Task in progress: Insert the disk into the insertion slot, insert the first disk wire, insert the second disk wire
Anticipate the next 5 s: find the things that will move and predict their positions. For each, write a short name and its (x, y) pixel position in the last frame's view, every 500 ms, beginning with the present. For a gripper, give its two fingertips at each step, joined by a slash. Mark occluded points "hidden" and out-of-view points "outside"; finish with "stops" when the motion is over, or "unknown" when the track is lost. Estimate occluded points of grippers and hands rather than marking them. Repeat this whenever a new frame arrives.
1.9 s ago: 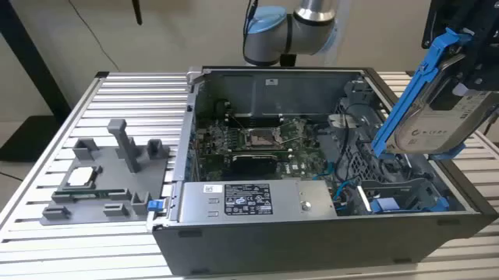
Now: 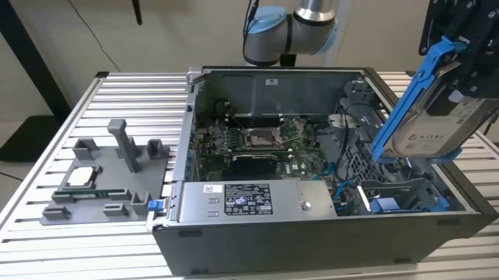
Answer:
hard disk in blue caddy: (443, 109) (438, 116) (436, 119) (435, 121) (432, 126) (429, 131) (427, 137) (425, 142) (423, 148) (421, 153) (420, 154)
gripper: (429, 106)/(429, 106) (426, 112)/(426, 112) (423, 117)/(423, 117) (423, 117)/(423, 117) (421, 121)/(421, 121) (417, 127)/(417, 127) (416, 132)/(416, 132) (418, 137)/(418, 137) (418, 145)/(418, 145) (414, 149)/(414, 149) (411, 150)/(411, 150)

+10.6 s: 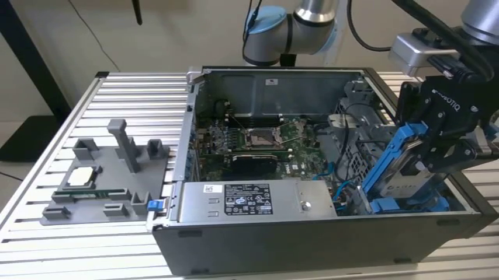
hard disk in blue caddy: (411, 168) (411, 169) (411, 169) (409, 175) (410, 175) (410, 176) (410, 175) (409, 174) (407, 177) (402, 187) (397, 194)
gripper: (403, 166)/(403, 166) (402, 167)/(402, 167) (402, 167)/(402, 167) (403, 167)/(403, 167) (403, 166)/(403, 166) (393, 138)/(426, 185) (400, 160)/(406, 168) (401, 164)/(401, 164) (401, 164)/(401, 164) (391, 136)/(424, 182) (393, 133)/(427, 180)

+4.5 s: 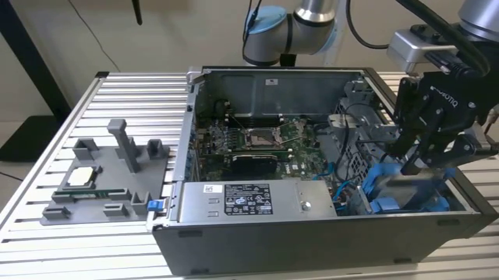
hard disk in blue caddy: (402, 187) (397, 194) stops
gripper: (391, 136)/(424, 182) (393, 133)/(427, 180) (391, 129)/(424, 175) (387, 123)/(418, 168) (386, 118)/(415, 162) (385, 117)/(413, 159) (383, 118)/(411, 161) (389, 141)/(394, 148) (392, 146)/(392, 146) stops

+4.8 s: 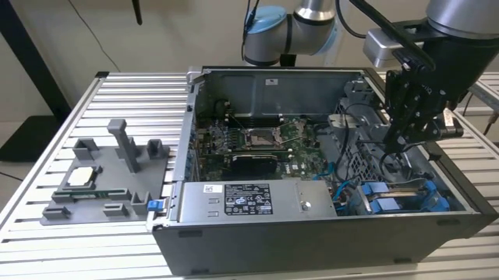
gripper: (392, 146)/(392, 146) (395, 151)/(395, 151) (401, 160)/(401, 160) (406, 167)/(406, 167) (411, 170)/(411, 170) (415, 174)/(415, 174) (416, 176)/(416, 176) stops

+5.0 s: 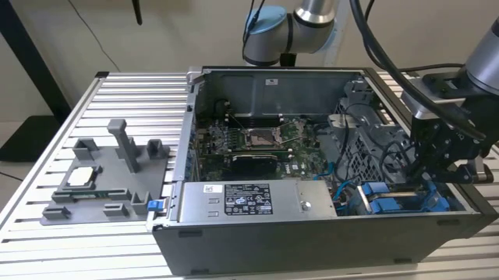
gripper: (414, 178)/(414, 178) (414, 178)/(414, 178) (414, 179)/(414, 179) (414, 179)/(414, 179) (414, 179)/(414, 179) (414, 180)/(414, 180) (414, 180)/(414, 180) (412, 181)/(412, 181) (402, 157)/(429, 204) (405, 153)/(433, 200) (411, 144)/(440, 192)

